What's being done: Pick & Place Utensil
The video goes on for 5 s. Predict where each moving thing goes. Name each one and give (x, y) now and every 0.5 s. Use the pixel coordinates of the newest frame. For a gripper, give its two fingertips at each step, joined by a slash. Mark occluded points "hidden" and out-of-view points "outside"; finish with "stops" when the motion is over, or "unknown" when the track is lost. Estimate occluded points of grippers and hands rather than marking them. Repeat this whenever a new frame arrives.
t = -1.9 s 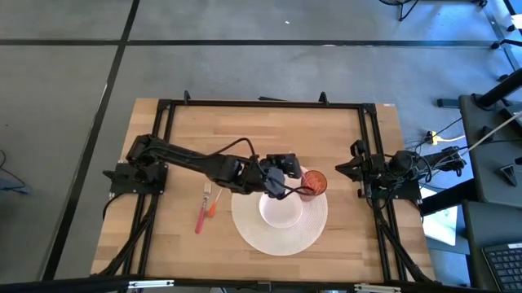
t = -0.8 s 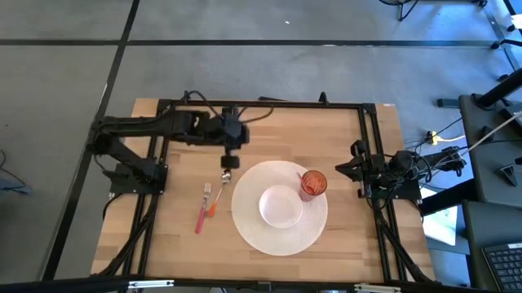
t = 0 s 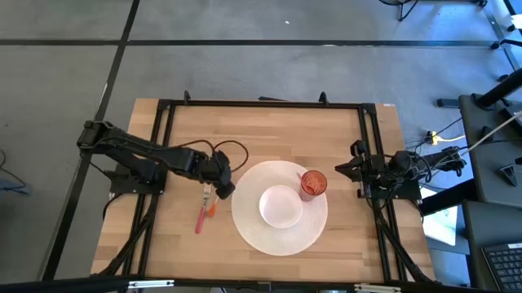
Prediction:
orange-handled spoon: (219, 194) (219, 194) (219, 194) (222, 192) hidden (260, 176) (265, 181) (272, 187) (278, 194) (283, 199) (283, 199)
pink-handled fork: (203, 208) (203, 208) (203, 208) (189, 204) stops
robot's left gripper: (225, 176)/(226, 177) (221, 187)/(227, 193) (221, 189)/(225, 194) (227, 191)/(227, 191) (239, 175)/(239, 175) (261, 171)/(261, 171) (279, 183)/(279, 183) (280, 193)/(280, 193) (279, 194)/(278, 194) (280, 188)/(278, 189) (239, 179)/(239, 179)

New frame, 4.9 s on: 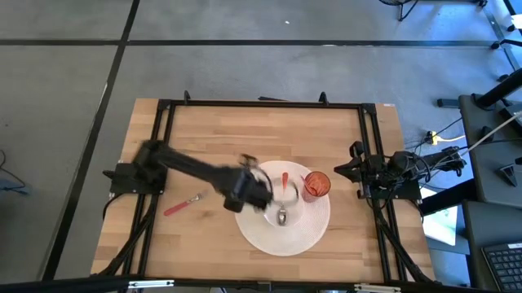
pink-handled fork: (186, 203) (186, 203) (186, 203) (186, 203) (186, 205) (205, 193) (246, 179) (270, 185) (271, 191) (271, 197) (273, 199)
robot's left gripper: (248, 179)/(247, 180) (215, 188)/(216, 191) (193, 197)/(198, 206) (188, 199)/(193, 207) (191, 202)/(192, 204) (205, 192)/(206, 192) (249, 179)/(249, 179) (276, 191)/(276, 191) (278, 200)/(277, 200) (277, 203)/(276, 203) (276, 206)/(276, 206)

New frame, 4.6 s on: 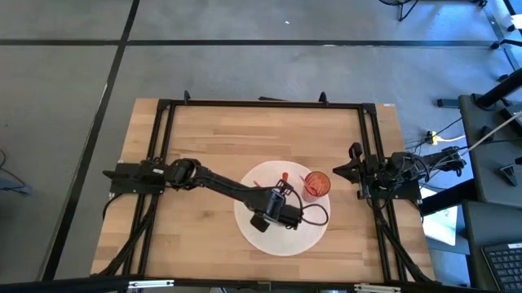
robot's left gripper: (276, 203)/(276, 203) (275, 207)/(275, 207) (275, 199)/(272, 203) (258, 180)/(258, 180) (223, 156)/(223, 156) (205, 164)/(205, 164) (206, 163)/(206, 163) stops

